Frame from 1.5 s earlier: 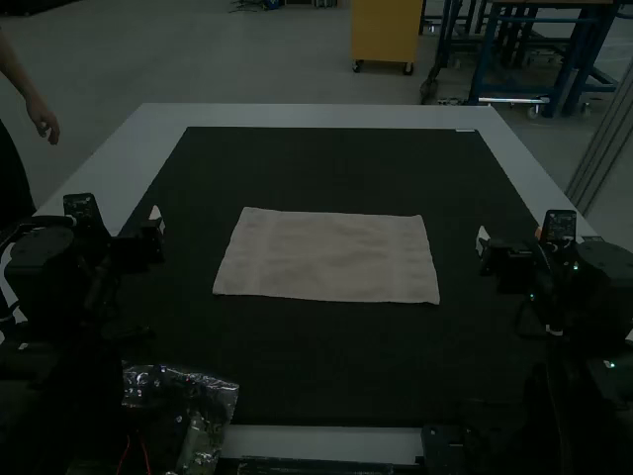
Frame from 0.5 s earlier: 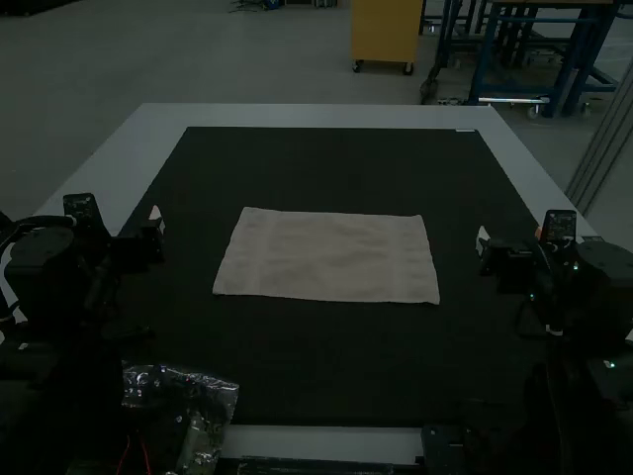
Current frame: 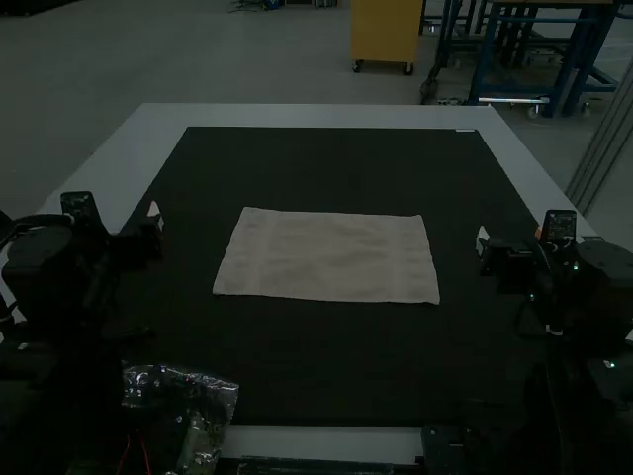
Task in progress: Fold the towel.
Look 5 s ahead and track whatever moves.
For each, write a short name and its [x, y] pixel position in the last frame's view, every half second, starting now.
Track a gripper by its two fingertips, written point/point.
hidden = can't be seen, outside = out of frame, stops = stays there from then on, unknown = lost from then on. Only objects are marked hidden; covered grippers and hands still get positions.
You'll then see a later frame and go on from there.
robot's left gripper: [94, 217]/[152, 209] [66, 189]/[134, 187] [55, 145]/[129, 151] [121, 157]/[174, 159] [167, 209]/[210, 213] [197, 230]/[232, 230] [205, 219]/[239, 218] [207, 224]/[240, 225] [208, 220]/[241, 221] [214, 226]/[245, 228] [238, 228]/[239, 228]
robot's right gripper: [486, 234]/[541, 233] [502, 205]/[567, 194] [526, 166]/[601, 151] [486, 160]/[537, 160] [456, 225]/[497, 231] [431, 212]/[470, 212] [421, 232]/[457, 232] [416, 232]/[451, 232] [408, 233]/[441, 233] [406, 232]/[439, 232] [423, 233]/[423, 233]

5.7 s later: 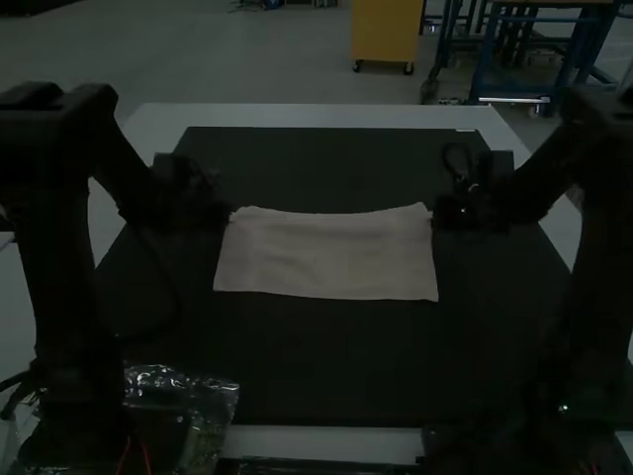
beige towel: [327, 253] [326, 259] [325, 264] [324, 270] [324, 276] [325, 279] [325, 279] [334, 279] [343, 277] [334, 275] [318, 274]
robot's left gripper: [232, 217]/[232, 217] [225, 223]/[225, 223] [219, 226]/[219, 226] [213, 240]/[213, 240] [206, 255]/[210, 256] [171, 216]/[212, 227] [167, 216]/[209, 223] stops
robot's right gripper: [428, 217]/[428, 217] [429, 230]/[429, 230] [437, 238]/[437, 238] [444, 257]/[444, 257] [443, 280]/[443, 280] [430, 274]/[463, 278] [411, 273]/[443, 273] [431, 276]/[435, 276] [457, 263]/[457, 263] [383, 253]/[383, 253] [322, 253]/[322, 253]

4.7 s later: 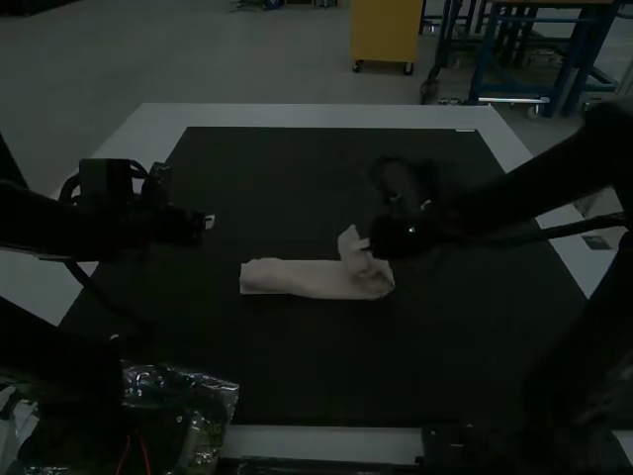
beige towel: [325, 274] [312, 274] [303, 273] stops
robot's left gripper: [169, 212]/[211, 218] [169, 214]/[211, 220] [169, 213]/[211, 219] [169, 209]/[210, 215] [169, 209]/[210, 213] [168, 208]/[210, 212] [170, 207]/[211, 210] [172, 206]/[213, 209] [168, 172]/[209, 171] [110, 47]/[165, 46] outside
robot's right gripper: [356, 250]/[356, 250] [309, 257]/[309, 257] [288, 252]/[288, 252] [247, 243]/[270, 245] [269, 201]/[269, 201] [279, 250]/[279, 250] [272, 261]/[272, 261] [268, 271]/[268, 271] [330, 134]/[330, 134] outside outside

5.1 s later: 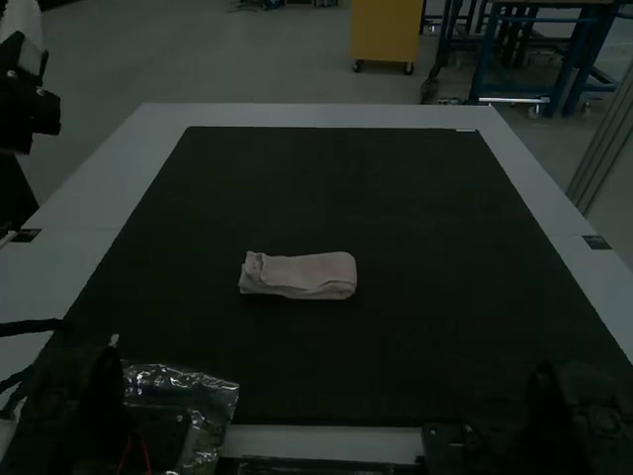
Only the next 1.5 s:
robot's left gripper: outside [39, 109]/[119, 116] [85, 214]/[147, 210] [84, 217]/[146, 212]
robot's right gripper: outside [558, 121]/outside [517, 224]/[575, 233] [512, 232]/[569, 239]

